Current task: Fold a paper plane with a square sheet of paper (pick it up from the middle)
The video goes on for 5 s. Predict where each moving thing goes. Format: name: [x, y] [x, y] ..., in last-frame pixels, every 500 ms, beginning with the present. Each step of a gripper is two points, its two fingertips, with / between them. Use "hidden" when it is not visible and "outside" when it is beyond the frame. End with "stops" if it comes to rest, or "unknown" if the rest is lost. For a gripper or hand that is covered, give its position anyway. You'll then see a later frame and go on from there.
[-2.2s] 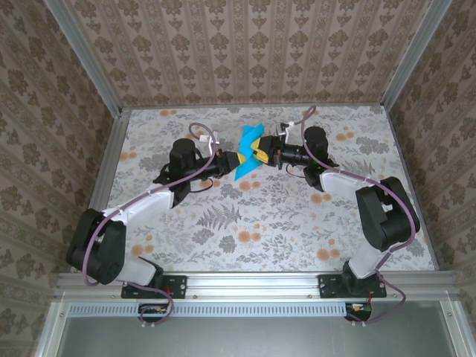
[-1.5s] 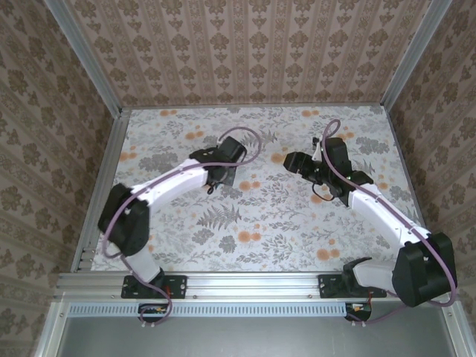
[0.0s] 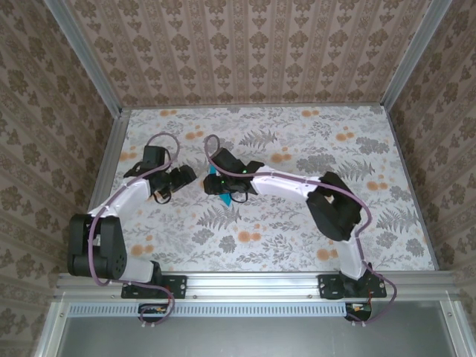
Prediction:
blue folded paper: [222, 181] [222, 181] [235, 187] [248, 193] [248, 193] [248, 193] [249, 192] stops
robot's left gripper: [176, 188]/[192, 178] [177, 187]/[193, 177] [181, 187]/[196, 176] [207, 200]/[222, 191] [219, 203]/[233, 195] [231, 203]/[241, 197] [236, 202]/[244, 196] [242, 195]/[245, 192] stops
robot's right gripper: [208, 186]/[217, 186] [217, 186]/[225, 185] [227, 192]/[235, 191] [247, 200]/[254, 200] [249, 193]/[254, 193] [252, 195]/[257, 196] [253, 194]/[257, 195] [252, 193]/[258, 195] [258, 192]/[269, 191] [252, 208]/[262, 200] [247, 206]/[255, 198]

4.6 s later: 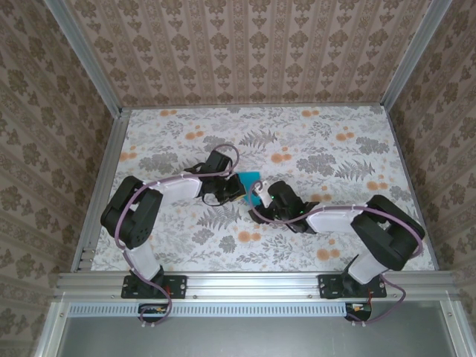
robot's left gripper: [243, 195]/[244, 194] [244, 193]/[244, 193] [236, 190]/[242, 186] [226, 182]/[236, 175] [242, 183]/[249, 179] [249, 180]/[255, 178] [251, 183]/[256, 181] stops
robot's right gripper: [251, 210]/[260, 202] [247, 205]/[254, 198] [250, 200]/[252, 199] [253, 194]/[254, 194] [257, 197]/[258, 197] [261, 195]/[261, 195] [263, 195]/[263, 195] [263, 195]/[263, 195] [263, 195]/[263, 195] [261, 193]/[262, 194] [263, 197]/[265, 199]

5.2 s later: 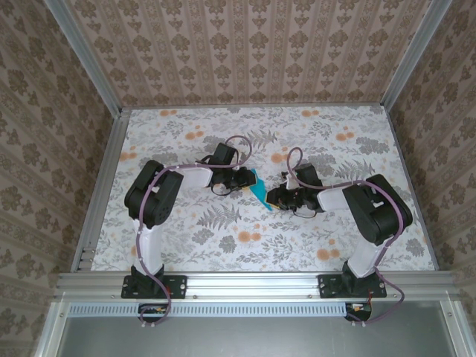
robot's left gripper: [251, 184]/[255, 183] [251, 185]/[254, 183] [250, 184]/[255, 182] [258, 187]/[263, 186] [260, 196]/[264, 195] [258, 197]/[262, 196] stops
robot's right gripper: [264, 200]/[266, 202] [266, 204]/[267, 204] [266, 205]/[266, 205] [266, 205]/[266, 205] [266, 205]/[266, 206] [267, 208]/[269, 208] [267, 209]/[269, 210] [265, 205]/[267, 206] [264, 209]/[265, 210] [264, 211]/[266, 211] [269, 213]/[271, 213]

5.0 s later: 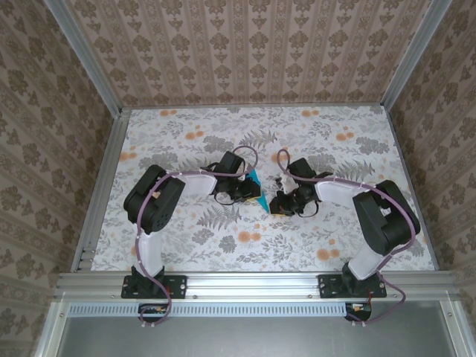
robot's left gripper: [256, 197]/[259, 195] [255, 196]/[258, 195] [252, 193]/[256, 191] [245, 183]/[249, 182] [237, 173]/[241, 171] [229, 168]/[233, 166] [241, 172]/[245, 171] [250, 185]/[253, 184] [235, 173]/[239, 172] [222, 162]/[228, 161] [236, 181]/[249, 179]
robot's right gripper: [269, 213]/[272, 214] [259, 205]/[261, 206] [260, 207]/[262, 208] [261, 208]/[262, 208] [261, 208]/[262, 208] [261, 208]/[262, 208] [261, 208]/[262, 208] [261, 208]/[262, 208] [261, 208]/[262, 208] [259, 202]/[265, 203] [282, 178]/[298, 181]

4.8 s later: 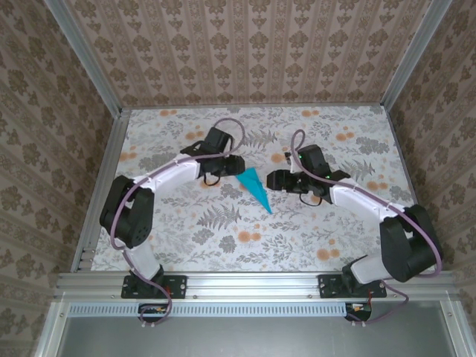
blue folded paper: [254, 185] [254, 185] [253, 186] [255, 188] [268, 186] [278, 184] [274, 185] stops
robot's left gripper: [230, 169]/[240, 168] [243, 187]/[259, 185] [242, 188]/[255, 187] [242, 190]/[242, 190] [262, 174]/[262, 174] [268, 181]/[268, 181] [263, 183]/[263, 183] [262, 184]/[263, 184] [262, 184]/[262, 184] [258, 186]/[262, 185] [224, 173]/[236, 169]
robot's right gripper: [267, 182]/[279, 184] [292, 181]/[309, 185] [293, 182]/[310, 186] [292, 183]/[309, 187] [290, 176]/[306, 180] [282, 185]/[296, 189] [273, 195]/[287, 198] [269, 194]/[280, 196] [265, 196]/[277, 197] [273, 196]/[275, 197] [273, 194]/[275, 194]

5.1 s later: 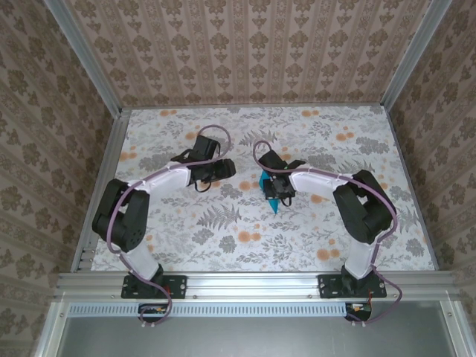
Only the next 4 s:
blue folded paper: [272, 186] [272, 186] [265, 178] [261, 174] stops
robot's left gripper: [217, 174]/[231, 170] [200, 179]/[219, 173] [179, 181]/[202, 172] [172, 183]/[196, 173] [165, 180]/[190, 170] [138, 173]/[163, 162] [127, 186]/[152, 178] [139, 172]/[164, 169] [146, 169]/[171, 169]
robot's right gripper: [272, 194]/[275, 194] [271, 196]/[274, 196] [267, 186]/[268, 186] [260, 183]/[263, 183] [254, 169]/[268, 168] [293, 142]/[322, 144] [338, 163]/[365, 170] [321, 165]/[347, 166] [319, 165]/[344, 165]

